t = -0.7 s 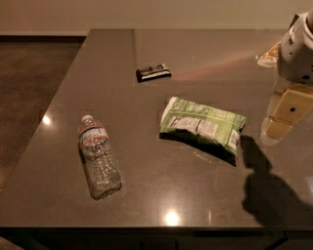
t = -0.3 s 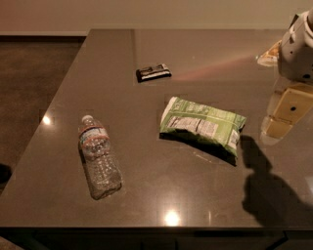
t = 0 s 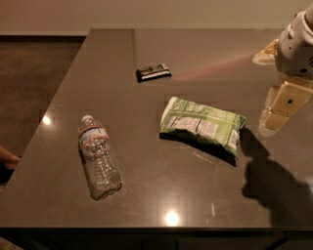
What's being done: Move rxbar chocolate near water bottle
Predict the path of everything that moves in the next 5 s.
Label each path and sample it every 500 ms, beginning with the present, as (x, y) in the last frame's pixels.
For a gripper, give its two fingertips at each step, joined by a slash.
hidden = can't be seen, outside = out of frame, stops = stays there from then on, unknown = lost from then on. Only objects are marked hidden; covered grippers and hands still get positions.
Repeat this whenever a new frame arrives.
robot gripper: (265, 133)/(253, 60) (250, 117)/(243, 58) (231, 103)/(231, 56) (213, 93)/(215, 51) (198, 89)/(203, 50) (186, 87)/(193, 51) (173, 85)/(184, 52) (167, 84)/(179, 53) (161, 84)/(175, 55) (158, 85)/(171, 56) (157, 82)/(170, 54)

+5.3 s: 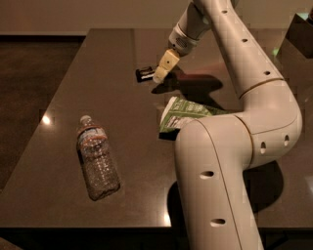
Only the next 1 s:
robot gripper: (156, 81)/(169, 52) (166, 73)/(178, 41) (175, 65)/(187, 30)

